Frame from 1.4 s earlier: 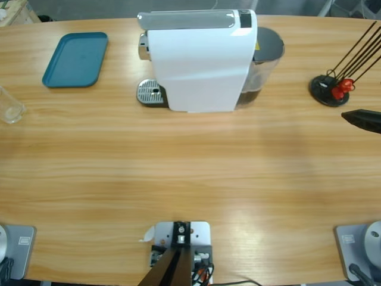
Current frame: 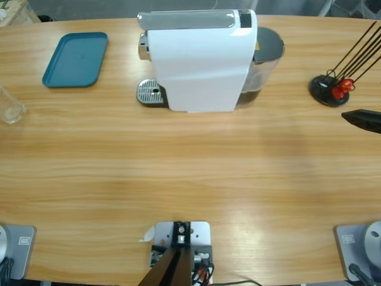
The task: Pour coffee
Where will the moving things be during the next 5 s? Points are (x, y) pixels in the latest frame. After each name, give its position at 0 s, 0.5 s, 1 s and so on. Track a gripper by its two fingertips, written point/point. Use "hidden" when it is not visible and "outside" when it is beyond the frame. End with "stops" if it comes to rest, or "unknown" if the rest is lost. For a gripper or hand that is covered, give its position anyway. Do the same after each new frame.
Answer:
silver coffee machine lever: (186, 20) (186, 20) (186, 20) (186, 20) (186, 20) (186, 20) (186, 20) (186, 20) (186, 19) (187, 19) (216, 12)
left gripper: outside outside (27, 45)/(51, 20) (48, 40)/(70, 16) (84, 31)/(102, 11) (119, 23)/(134, 5) (134, 21)/(146, 6) (138, 22)/(148, 12) (138, 18)/(145, 9) (139, 13)/(145, 4) outside
right gripper: (341, 115)/(343, 113) (343, 114)/(344, 112) (344, 113)/(346, 112) (345, 113)/(347, 111) (346, 113)/(348, 111) (347, 112)/(349, 110) (347, 110)/(349, 108) stops

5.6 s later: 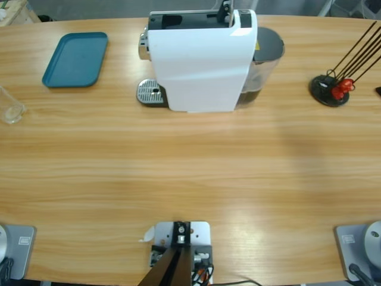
red coffee capsule: (346, 85) (346, 85) (346, 85) (346, 85) (346, 85) (346, 85) (348, 84) (365, 66) hidden hidden hidden
left gripper: outside (33, 108)/(12, 66) (29, 99)/(6, 58) (28, 91)/(4, 52) (27, 86)/(2, 50) (26, 85)/(1, 48) (26, 84)/(1, 48) (27, 85)/(2, 51) (30, 86)/(5, 53) (34, 87)/(8, 55) (20, 87)/(0, 56)
right gripper: (375, 90)/(377, 88) (348, 76)/(352, 71) (332, 81)/(336, 76) (330, 87)/(335, 81) (333, 89)/(339, 80) (336, 91)/(344, 78) (339, 89)/(345, 76) (357, 73)/(363, 58) outside outside outside

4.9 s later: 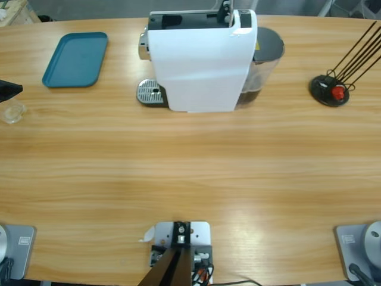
red coffee capsule: hidden hidden (133, 2) (152, 2) (156, 7) (161, 12) (163, 15) hidden hidden hidden hidden
left gripper: (23, 88)/(0, 56) (10, 86)/(0, 56) (10, 91)/(0, 60) (11, 98)/(0, 67) (12, 100)/(0, 69) (15, 105)/(0, 72) (19, 110)/(0, 76) (21, 112)/(0, 78) outside outside outside
right gripper: outside outside (138, 9)/(138, 0) (157, 9)/(157, 0) (161, 17)/(161, 4) (165, 23)/(165, 8) (166, 26)/(168, 11) (164, 28)/(166, 14) (191, 40)/(191, 28) (249, 42)/(252, 33) (306, 45)/(313, 38)

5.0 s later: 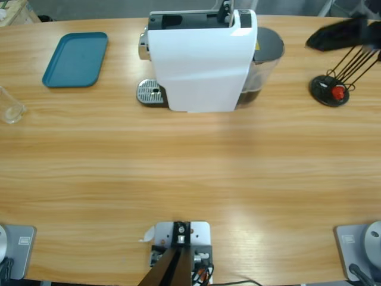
silver coffee machine lever: (231, 8) (231, 8) (231, 8) (227, 8) (222, 7) (215, 7) (226, 8) (232, 8) stops
right gripper: (306, 45)/(313, 38) outside outside outside outside outside (150, 27)/(149, 15) outside outside outside outside

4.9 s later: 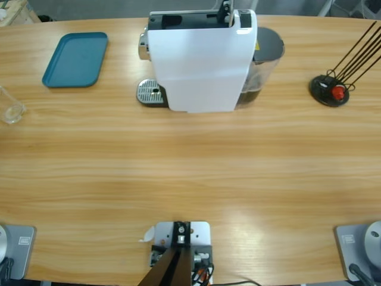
silver coffee machine lever: (232, 8) (221, 8) (201, 13) (185, 18) stops
right gripper: outside outside outside outside outside (265, 60)/(286, 43) (270, 87)/(292, 57) (262, 99)/(280, 70) (234, 88)/(239, 80) (222, 89)/(224, 86) (215, 90)/(217, 86)

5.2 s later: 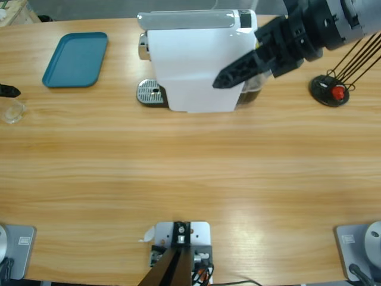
clear glass cup: (6, 105) (10, 103) (38, 91) (96, 72) (133, 70) (139, 75) stops
left gripper: (21, 93)/(15, 89) (27, 91)/(21, 87) (57, 83)/(50, 78) (114, 70)/(104, 61) (150, 72)/(139, 57) (157, 80)/(145, 61) (159, 82)/(147, 63) (159, 82)/(146, 59) (157, 78)/(141, 49) (142, 69)/(121, 43) (124, 67)/(99, 47)
right gripper: (213, 86)/(215, 83) (208, 84)/(211, 81) (208, 85)/(210, 82) (210, 89)/(212, 85) (214, 94)/(217, 90) (217, 94)/(219, 91) stops

